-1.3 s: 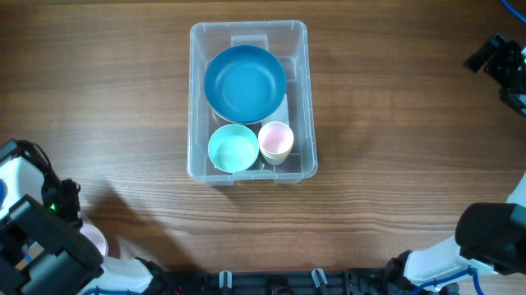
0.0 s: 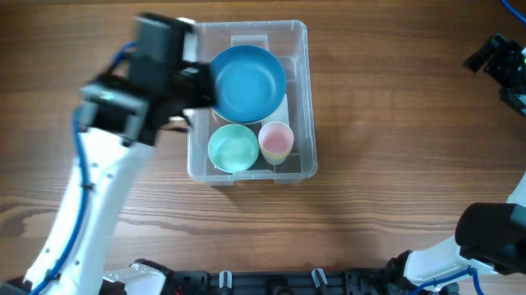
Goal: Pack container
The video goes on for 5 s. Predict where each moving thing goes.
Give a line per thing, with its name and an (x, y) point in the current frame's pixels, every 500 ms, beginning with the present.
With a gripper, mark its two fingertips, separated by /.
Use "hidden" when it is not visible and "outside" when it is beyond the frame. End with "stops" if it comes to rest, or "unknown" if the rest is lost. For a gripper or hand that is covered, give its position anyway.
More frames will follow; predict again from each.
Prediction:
pale pink bowl: (184, 98) (228, 133) (233, 147) stops
robot's left gripper: (202, 81)/(202, 81) (249, 133)/(249, 134) (231, 116)/(273, 124) (105, 55)/(145, 36) (102, 102)/(144, 81) (112, 180)/(152, 162) (112, 180)/(152, 162) (112, 180)/(152, 162) (116, 189)/(156, 170) (117, 191)/(156, 173) (121, 188)/(163, 174)
robot's right gripper: (467, 64)/(502, 95) (467, 64)/(502, 95) (456, 63)/(492, 89) (368, 3)/(414, 9) (386, 41)/(436, 50) (395, 142)/(442, 151) (402, 145)/(452, 152) (373, 149)/(423, 140) (370, 154)/(415, 148) stops

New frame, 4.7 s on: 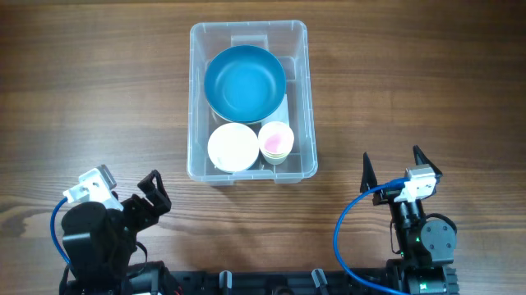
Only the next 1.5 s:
robot's left gripper: (117, 191)/(156, 173) (132, 159)/(175, 156) (135, 156)/(180, 158) (135, 156)/(180, 158)

